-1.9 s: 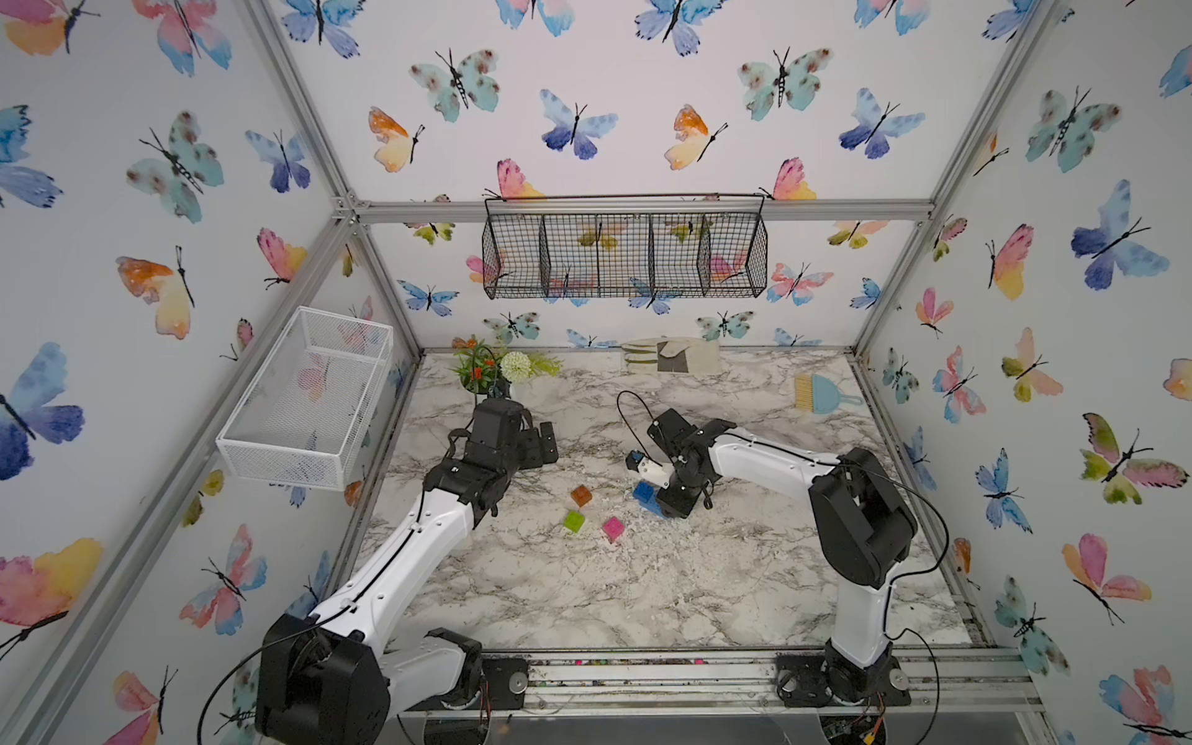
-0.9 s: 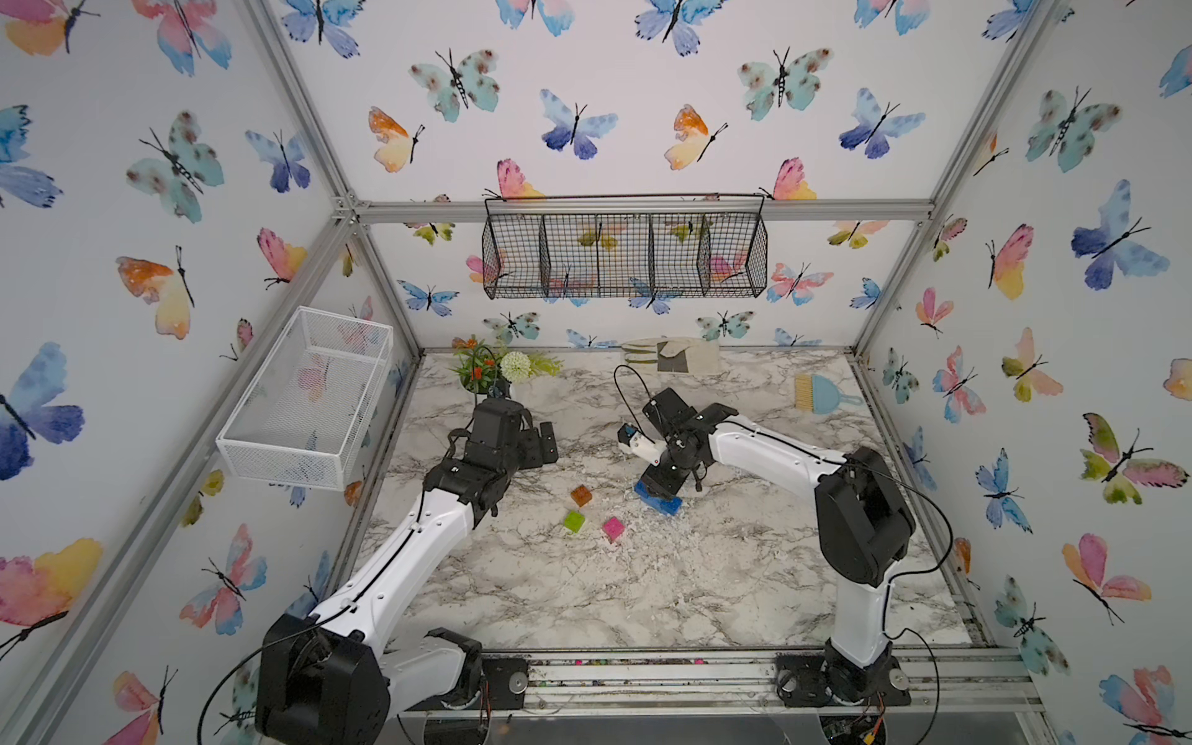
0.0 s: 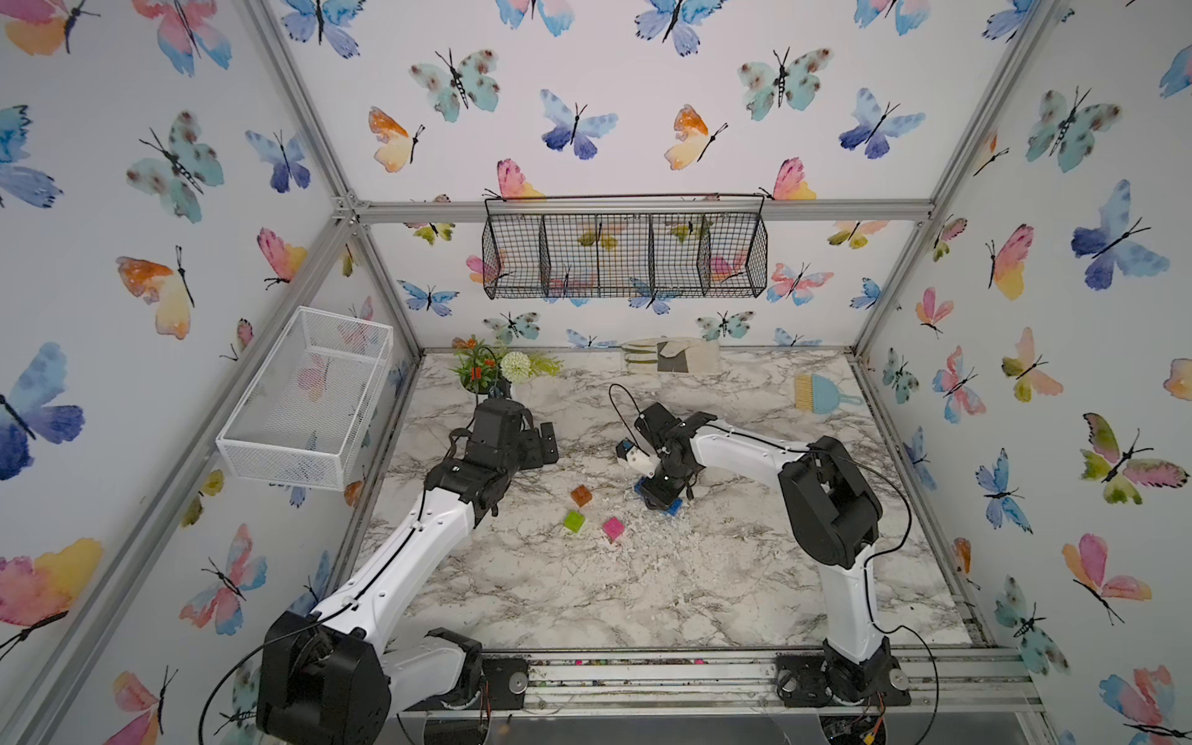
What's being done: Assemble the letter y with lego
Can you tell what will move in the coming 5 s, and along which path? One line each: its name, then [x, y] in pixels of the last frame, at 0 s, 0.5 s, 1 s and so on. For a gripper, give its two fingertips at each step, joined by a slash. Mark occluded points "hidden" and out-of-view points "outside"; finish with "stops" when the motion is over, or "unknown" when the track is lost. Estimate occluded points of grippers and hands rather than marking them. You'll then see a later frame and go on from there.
blue lego assembly: [659, 497] [669, 492] [700, 456] [708, 457] [706, 458] [708, 455] [691, 462] [659, 486] [637, 507] stops
left gripper: [557, 458]/[551, 427] [597, 501]/[598, 466] [616, 536]/[626, 505] [614, 541]/[627, 520] [621, 538]/[634, 519] [631, 534]/[643, 513] [640, 511]/[647, 483] [588, 487]/[585, 456] [540, 486]/[533, 454] stops
right gripper: [648, 503]/[659, 486] [659, 498]/[670, 481] [694, 469]/[705, 451] [702, 470]/[713, 451] [700, 471]/[712, 452] [702, 468]/[713, 449] [688, 475]/[699, 456] [659, 500]/[669, 481] [637, 521]/[646, 503] stops

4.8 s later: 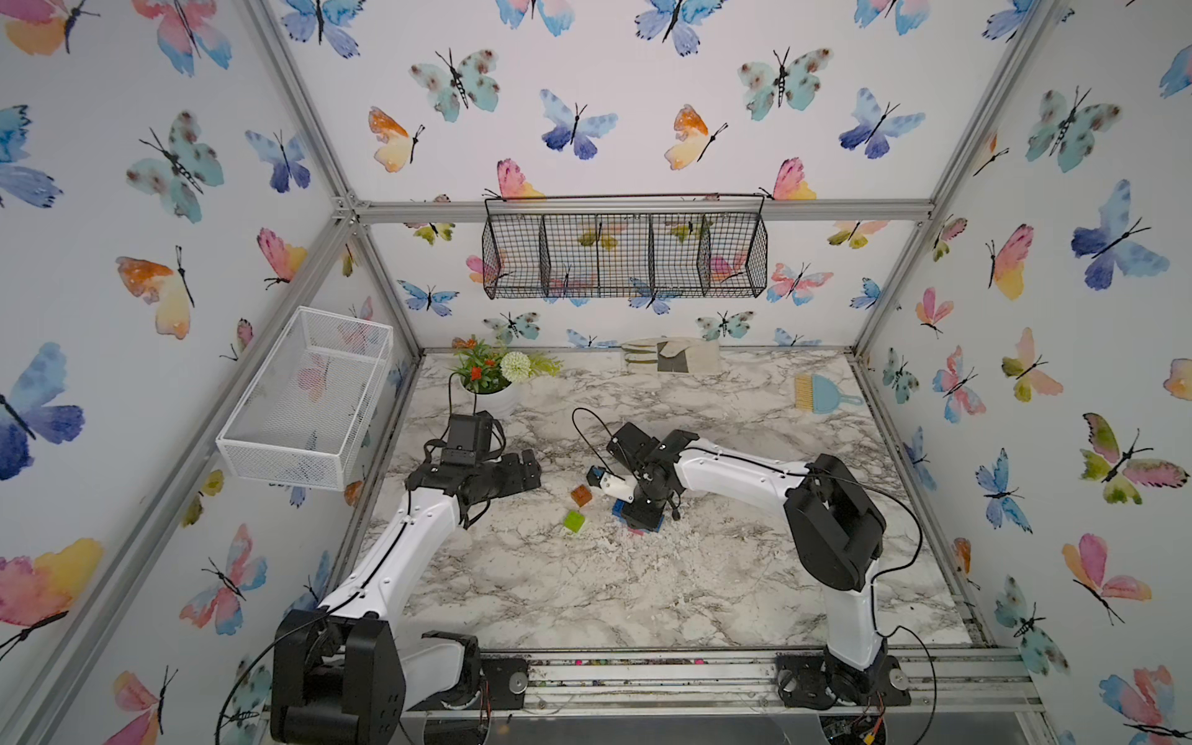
blue lego assembly: [637, 512] [637, 515] [637, 516] [637, 516] [638, 517] [639, 519] [639, 520] [639, 521] [639, 521] [636, 520] [678, 484]
left gripper: [540, 484]/[533, 453] [540, 484]/[533, 453] [540, 484]/[533, 453] [540, 484]/[533, 453] [540, 484]/[533, 453] [540, 484]/[533, 453] [540, 483]/[533, 451] [540, 482]/[533, 451] [540, 482]/[533, 451] [546, 487]/[539, 455] [577, 521]/[579, 488]
right gripper: [633, 523]/[643, 505] [632, 525]/[641, 506] [631, 525]/[641, 507] [631, 525]/[641, 507] [630, 527]/[639, 508] [629, 529]/[639, 510] [628, 529]/[637, 510] [628, 532]/[637, 513] [628, 535]/[637, 516] [625, 532]/[634, 513] [667, 495]/[676, 476]

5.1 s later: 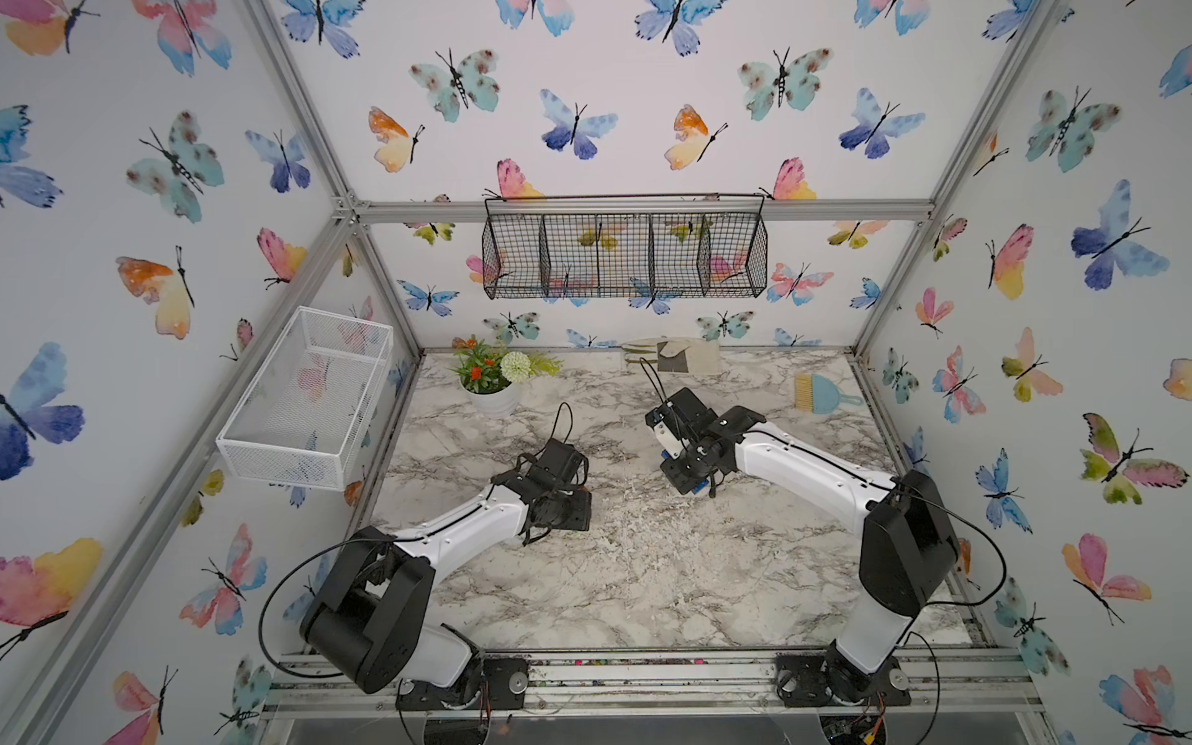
blue lego assembly: [689, 475] [687, 481] [688, 480] [691, 479] [678, 484] [647, 528] [641, 539] stops
left gripper: [585, 529]/[589, 495] [582, 531]/[585, 503] [588, 534]/[592, 512] [634, 557]/[640, 535] [642, 543]/[645, 511] [576, 508]/[570, 476] [566, 508]/[559, 476] stops
right gripper: [678, 486]/[687, 467] [676, 492]/[685, 473] [676, 492]/[686, 473] [679, 490]/[689, 471] [673, 500]/[683, 481] [647, 543]/[654, 524] [641, 554]/[648, 536] stops

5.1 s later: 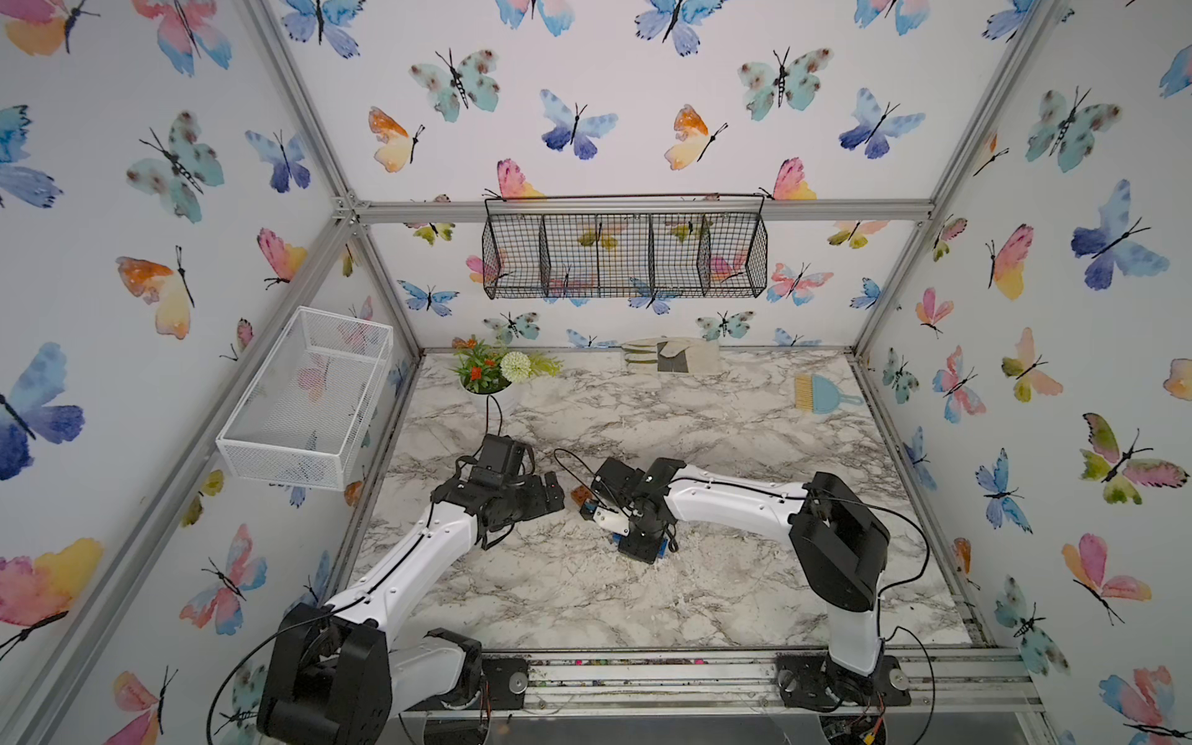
blue lego assembly: [643, 542] [643, 542] [643, 538] [642, 539] [641, 540] [640, 540] [637, 538] [638, 534] [653, 517] [688, 491] [689, 496]
left gripper: [563, 507]/[555, 475] [563, 507]/[555, 475] [563, 507]/[555, 475] [563, 506]/[555, 475] [563, 505]/[555, 473] [563, 505]/[555, 473] [563, 505]/[555, 473] [564, 505]/[556, 473] [574, 504]/[567, 474] [596, 500]/[590, 473] [592, 506]/[587, 487]
right gripper: [633, 555]/[641, 536] [633, 555]/[641, 536] [633, 549]/[641, 531] [633, 550]/[640, 531] [631, 552]/[638, 533] [628, 552]/[636, 533] [622, 548]/[629, 529] [623, 545]/[631, 526] [634, 527]/[644, 509] [669, 498]/[678, 480] [670, 503]/[680, 485]

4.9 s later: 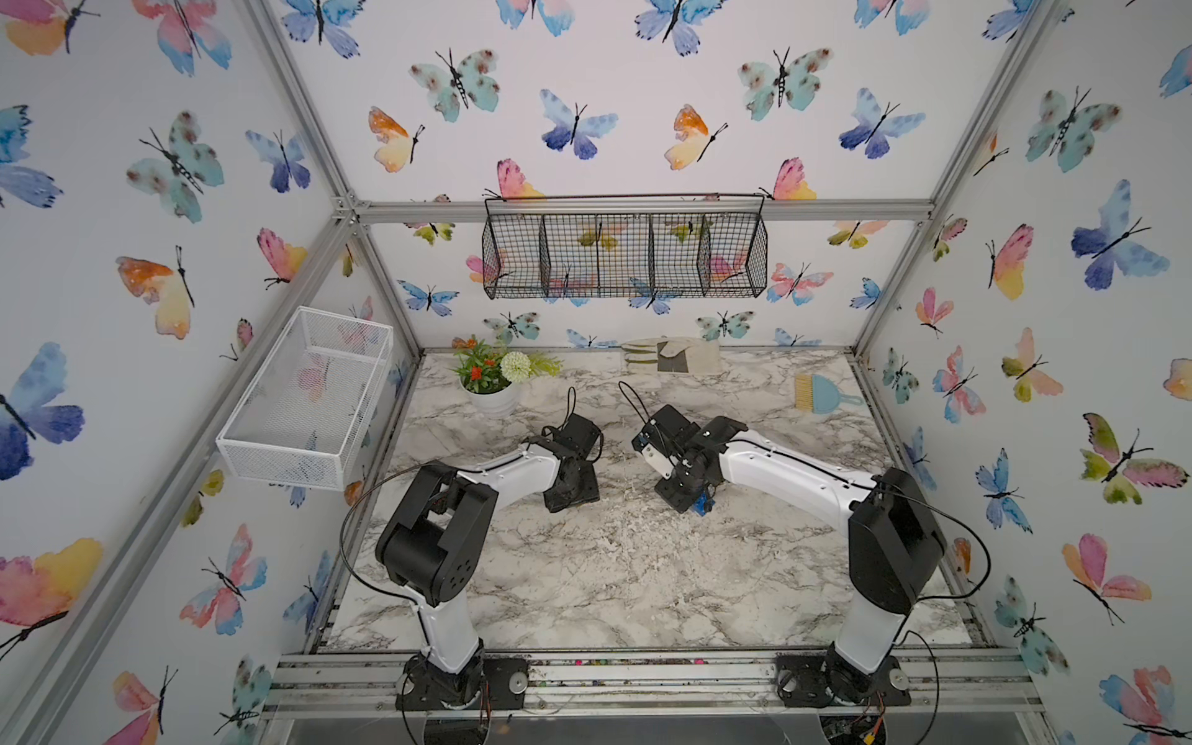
blue lego assembly: [689, 495] [689, 497] [688, 500] [664, 523] [646, 540] [640, 540] stops
left gripper: [589, 501]/[583, 482] [606, 526]/[603, 506] [618, 556]/[618, 533] [596, 527]/[586, 497] [548, 512]/[534, 483] stops
right gripper: [670, 503]/[680, 484] [670, 504]/[680, 486] [669, 507]/[678, 489] [645, 535]/[653, 516] [631, 558]/[635, 538] [625, 559]/[627, 539] [619, 562]/[621, 540] stops

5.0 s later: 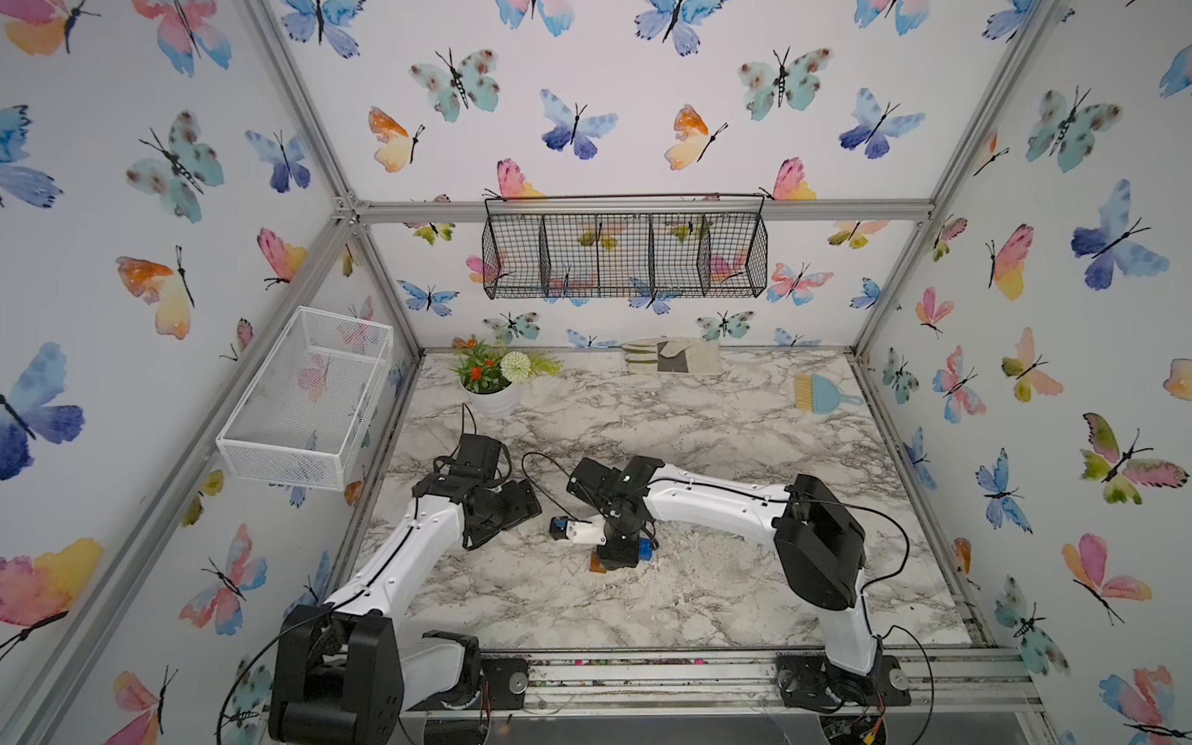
blue lego assembly: [631, 546] [652, 539] [656, 537] [658, 535] [659, 530] [659, 527] [658, 527] [656, 524] [647, 515] [640, 510] [637, 508]
pink lego brick: hidden [641, 551] [644, 549] [646, 545] [646, 540] [646, 536] [646, 536] [646, 535] [644, 528] stops
orange lego brick: [598, 562] [614, 552] [617, 547] [618, 542] [618, 537] [618, 535] [618, 535] [619, 535] [620, 539] stops
right gripper: [613, 566]/[615, 546] [625, 556]/[632, 537] [628, 550]/[636, 534] [629, 542]/[638, 526] [639, 516]/[653, 505] [662, 513]/[668, 505] [676, 549]/[663, 530] [676, 546]/[663, 525] [672, 535]/[659, 511] [667, 526]/[653, 502] [665, 521]/[652, 495]

